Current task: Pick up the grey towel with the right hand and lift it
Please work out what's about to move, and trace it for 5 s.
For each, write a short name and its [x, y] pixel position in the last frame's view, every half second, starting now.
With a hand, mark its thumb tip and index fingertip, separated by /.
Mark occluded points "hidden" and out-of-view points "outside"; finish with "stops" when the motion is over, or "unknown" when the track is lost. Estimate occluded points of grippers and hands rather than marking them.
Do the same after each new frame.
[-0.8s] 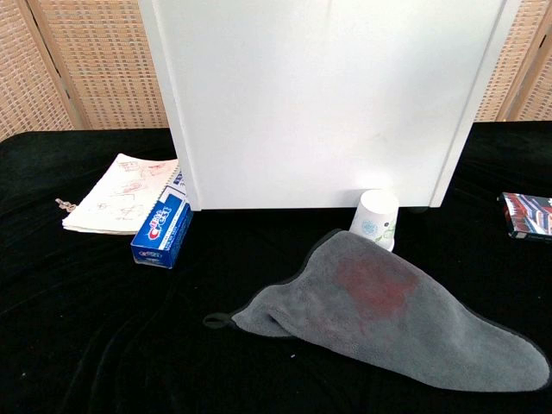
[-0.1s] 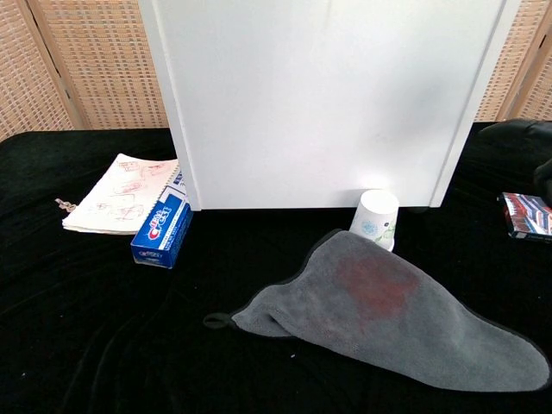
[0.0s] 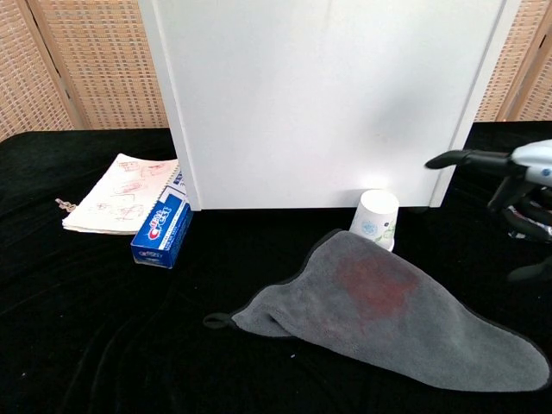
grey towel: [386, 317] [386, 317] [386, 317] [388, 318] [391, 315] [384, 262] [390, 152] [427, 95] [435, 105] stops
right robot hand: [509, 277]/[425, 165] [385, 323]/[308, 239] [343, 337]/[277, 260] [314, 339]/[269, 279] [309, 311]/[288, 271] [329, 232]/[317, 188] [385, 92]/[379, 62] [427, 8]/[420, 0] [428, 20]/[423, 0] [432, 23]/[428, 0] [428, 27]/[424, 0]

